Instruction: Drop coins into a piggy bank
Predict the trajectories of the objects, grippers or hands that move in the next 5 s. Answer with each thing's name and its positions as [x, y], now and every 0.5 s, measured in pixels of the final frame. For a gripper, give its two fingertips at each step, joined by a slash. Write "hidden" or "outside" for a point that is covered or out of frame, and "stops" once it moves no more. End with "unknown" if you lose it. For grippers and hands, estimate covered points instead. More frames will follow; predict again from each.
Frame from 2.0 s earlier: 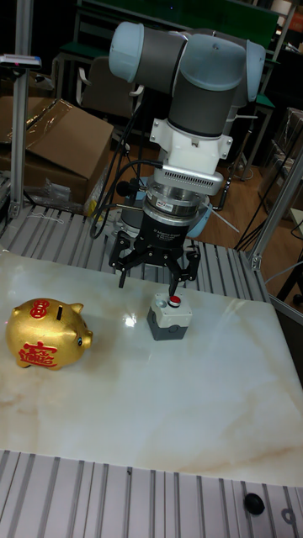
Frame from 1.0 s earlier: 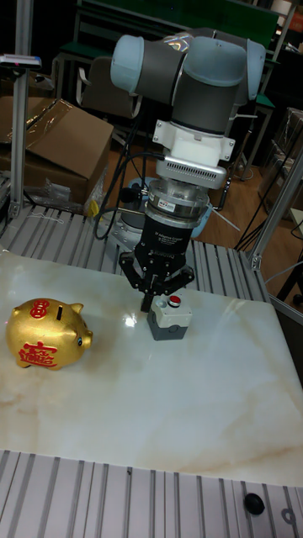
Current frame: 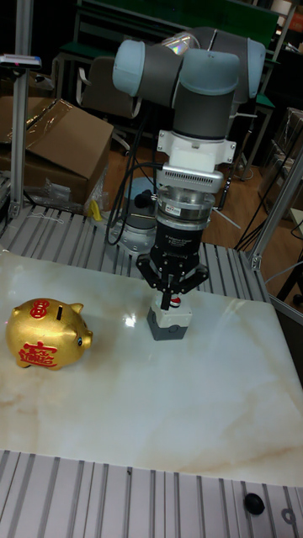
black two-finger gripper: [163, 309]/[167, 310] [161, 305]/[165, 305] [157, 304]/[161, 304] [153, 303]/[157, 303] [151, 304]/[155, 305] [149, 302]/[153, 302] [149, 298]/[153, 298] [156, 290]/[160, 290] [157, 289]/[161, 289] [159, 291]/[163, 291] [164, 293]/[167, 293]

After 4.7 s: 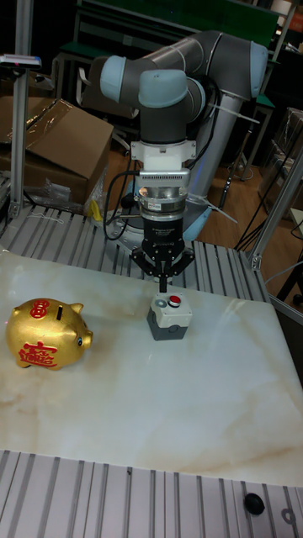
black two-finger gripper: [161, 292]/[165, 292] [166, 294]/[169, 293] [169, 295]/[172, 295] [170, 294]/[174, 294] [173, 297]/[177, 296] [177, 299]/[180, 299] [189, 295]/[193, 294] [187, 294]/[190, 293] [184, 293]/[187, 293] [174, 301]/[177, 300] [167, 304]/[170, 304]

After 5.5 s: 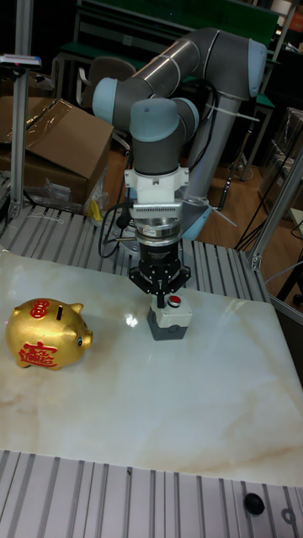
black two-finger gripper: [159, 307]/[162, 307] [150, 307]/[153, 307] [143, 306]/[146, 307] [143, 305]/[146, 305] [142, 305]/[145, 305] [139, 306]/[142, 306] [136, 307]/[139, 307] [134, 306]/[137, 306] [132, 305]/[136, 305] [137, 303]/[143, 303] [141, 302]/[149, 301]

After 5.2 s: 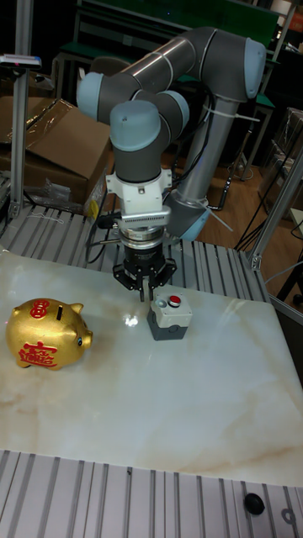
black two-finger gripper: [143, 301]/[151, 300] [144, 302]/[154, 301] [145, 304]/[157, 301] [146, 304]/[159, 301] [147, 304]/[160, 301] [149, 304]/[162, 300] [149, 304]/[163, 300] [148, 305]/[163, 300] stops

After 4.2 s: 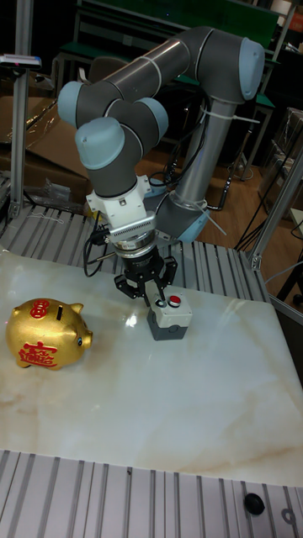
silver coin: [161, 303] [161, 303] [161, 303] [161, 303] [161, 303] [159, 302] [154, 300] [150, 298] [147, 299] [144, 302] [140, 305]
grey box with red button: [169, 317] [169, 317] [169, 317] [169, 317] [169, 317] [169, 316] [168, 315] [166, 314] [173, 316] [182, 320] [182, 320]
black two-finger gripper: [148, 306]/[164, 300] [150, 306]/[165, 300] [151, 307]/[166, 301] [151, 306]/[166, 301] [152, 306]/[165, 301] [151, 304]/[162, 300] [149, 301]/[157, 298] [148, 298]/[152, 296] [145, 299]/[149, 298] [142, 302]/[147, 301] [138, 304]/[143, 304]

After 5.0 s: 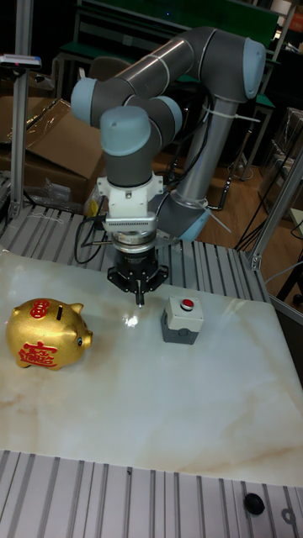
silver coin: [140, 305] [128, 301] [116, 298] [105, 295] [104, 292] [104, 290] [100, 286] [83, 280] [66, 286] [64, 292] [62, 301]
black two-finger gripper: [138, 304]/[143, 304] [126, 300]/[131, 300] [114, 296]/[119, 297] [103, 292]/[107, 293] [102, 289]/[107, 291] [102, 287]/[107, 288] [98, 283]/[103, 284] [81, 277]/[87, 278] [64, 282]/[70, 283] [62, 289]/[68, 290] [60, 297]/[65, 298]

